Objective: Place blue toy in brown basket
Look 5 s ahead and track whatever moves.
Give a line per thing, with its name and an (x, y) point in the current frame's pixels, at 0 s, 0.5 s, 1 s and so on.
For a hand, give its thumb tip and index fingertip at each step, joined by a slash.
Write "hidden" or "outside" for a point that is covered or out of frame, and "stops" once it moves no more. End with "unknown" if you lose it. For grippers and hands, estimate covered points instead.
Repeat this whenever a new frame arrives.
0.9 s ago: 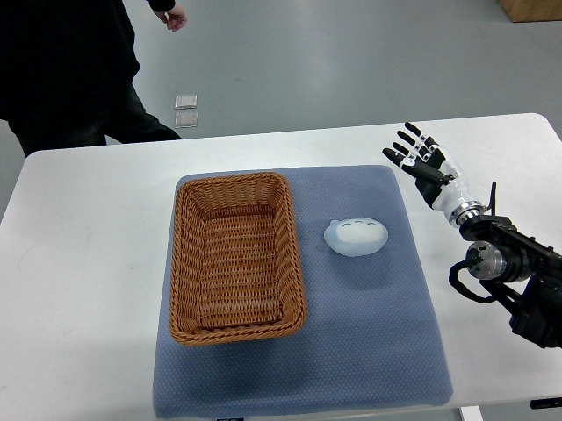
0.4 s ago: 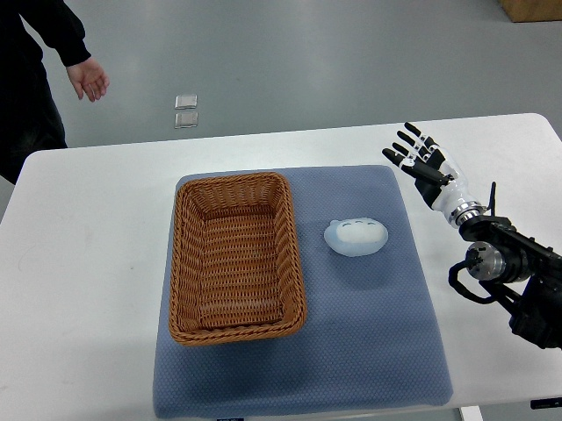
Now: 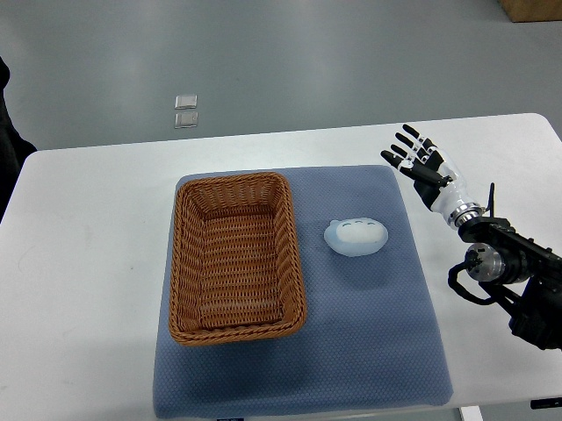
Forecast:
light blue plush toy: (356, 237) (356, 237) (356, 237) (356, 237) (356, 237) (356, 237) (356, 237) (354, 230) (348, 196) (310, 179) (257, 200)
right robot hand: (400, 169)/(382, 153) (399, 168)/(381, 152) (394, 171)/(375, 157) (375, 174)/(376, 159) (364, 194)/(367, 170) (363, 224)/(350, 188) (363, 255)/(333, 205) (353, 254)/(324, 210) (342, 212)/(323, 182) (303, 193)/(286, 168) (253, 219)/(231, 190)

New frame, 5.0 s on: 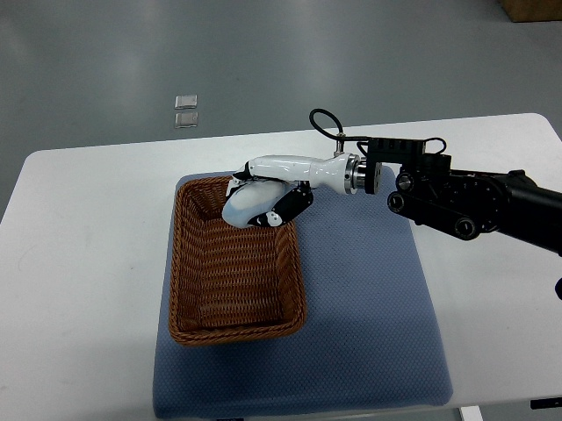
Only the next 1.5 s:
light blue plush toy: (254, 203) (250, 243) (248, 252) (248, 247)
right robot hand: (250, 222)/(227, 193) (271, 201)/(244, 147) (327, 181)/(302, 140) (394, 163)/(375, 152)

